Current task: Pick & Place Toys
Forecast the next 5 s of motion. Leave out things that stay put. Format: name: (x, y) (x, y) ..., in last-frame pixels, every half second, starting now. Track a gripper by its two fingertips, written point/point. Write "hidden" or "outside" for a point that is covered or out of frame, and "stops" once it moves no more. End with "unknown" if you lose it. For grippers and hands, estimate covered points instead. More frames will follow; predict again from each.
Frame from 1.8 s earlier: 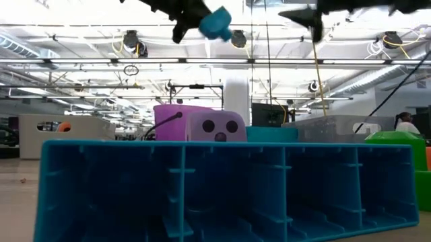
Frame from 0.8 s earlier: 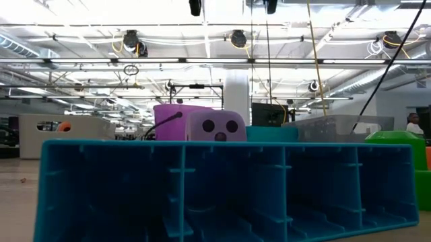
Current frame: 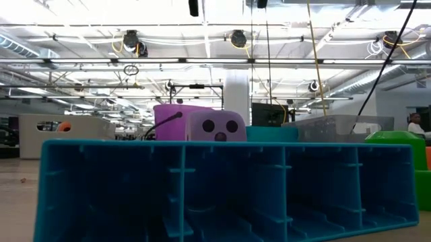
blue plastic toy: hidden hidden hidden hidden hidden hidden (245, 84) (245, 107) (245, 121) hidden hidden
robot's right gripper: outside outside outside outside outside (242, 9)/(245, 16) (245, 78)/(250, 81) (245, 106)/(251, 109) (241, 118)/(247, 120) (243, 129)/(251, 132) (237, 94)/(246, 103)

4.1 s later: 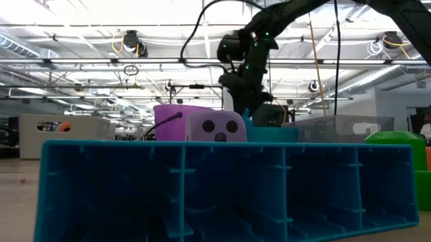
robot's right gripper: (241, 120)/(247, 122) (241, 129)/(250, 132) (237, 86)/(247, 96) (221, 22)/(226, 39) outside/(215, 4) outside/(213, 1) outside outside outside outside outside

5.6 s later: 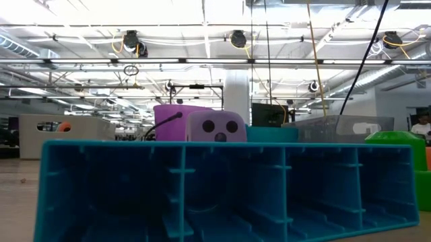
robot's right gripper: outside outside outside outside outside outside outside outside outside (253, 14)/(255, 20) (257, 91)/(259, 95)

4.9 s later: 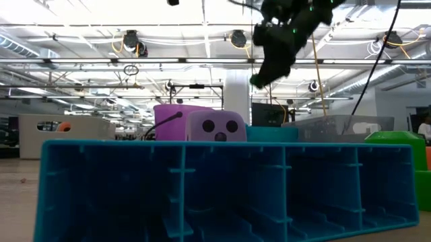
small dark green toy: (257, 81) (259, 122) hidden hidden hidden hidden hidden hidden hidden hidden hidden
robot's right gripper: (258, 83)/(259, 87) (260, 117)/(263, 120) (262, 121)/(265, 124) (255, 101)/(262, 108) (249, 20)/(249, 41) (321, 59)/(303, 74) (340, 93)/(316, 104) (348, 128)/(328, 135) (327, 144)/(311, 148) (320, 150)/(314, 152) (253, 25)/(254, 31)

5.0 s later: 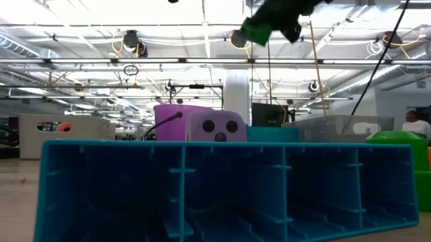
green toy block: (257, 33) (256, 85) (254, 116) hidden hidden hidden hidden hidden hidden hidden hidden
robot's right gripper: (253, 25)/(254, 31) (250, 83)/(252, 85) (246, 125)/(249, 127) (245, 129)/(251, 133) (246, 40)/(246, 56) (331, 44)/(309, 54) (371, 122)/(344, 125) (377, 150)/(351, 149) (354, 151)/(334, 148) (345, 150)/(327, 145) (375, 145)/(351, 148)

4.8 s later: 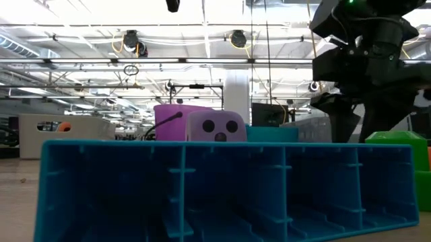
gray translucent basket: (340, 135) (339, 135) (338, 135) (333, 136) stops
robot's right gripper: (363, 148)/(341, 149) (354, 130)/(334, 134) (358, 145)/(330, 146) (348, 160)/(330, 157) (344, 158)/(331, 156) (249, 28)/(250, 36) outside outside outside outside outside

